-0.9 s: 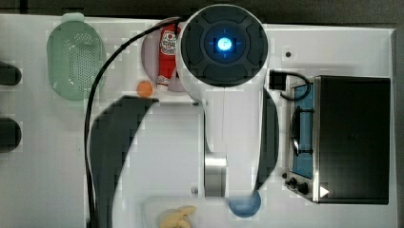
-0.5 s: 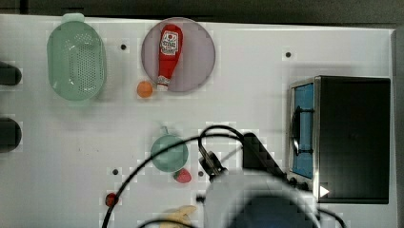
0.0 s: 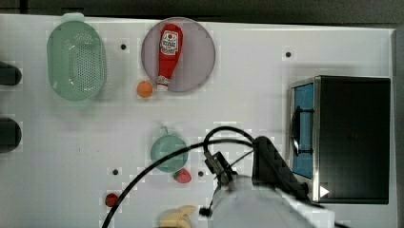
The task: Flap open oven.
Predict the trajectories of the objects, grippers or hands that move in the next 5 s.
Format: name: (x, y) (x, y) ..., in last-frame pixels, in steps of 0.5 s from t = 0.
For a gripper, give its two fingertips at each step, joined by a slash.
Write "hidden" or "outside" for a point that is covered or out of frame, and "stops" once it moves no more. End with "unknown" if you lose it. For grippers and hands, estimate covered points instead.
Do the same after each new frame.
blue oven door with black handle: (303, 130) (303, 130) (303, 130) (303, 130) (303, 130) (303, 130) (303, 130) (292, 130) (274, 129) (269, 129) (268, 128)
gripper: (239, 194)/(224, 170) (253, 163)/(244, 152) (302, 150)/(291, 144) (321, 136)/(310, 133) (313, 135)/(303, 134) (314, 137)/(304, 135) (310, 135)/(299, 135) (287, 130)/(277, 131) (256, 130)/(247, 131) (242, 137)/(234, 138) (233, 129)/(225, 125)

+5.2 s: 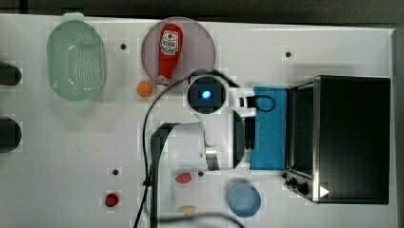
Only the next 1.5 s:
gripper: (228, 117)/(221, 110) (236, 117)/(226, 105) (243, 126)/(233, 113) (237, 132)/(228, 120)

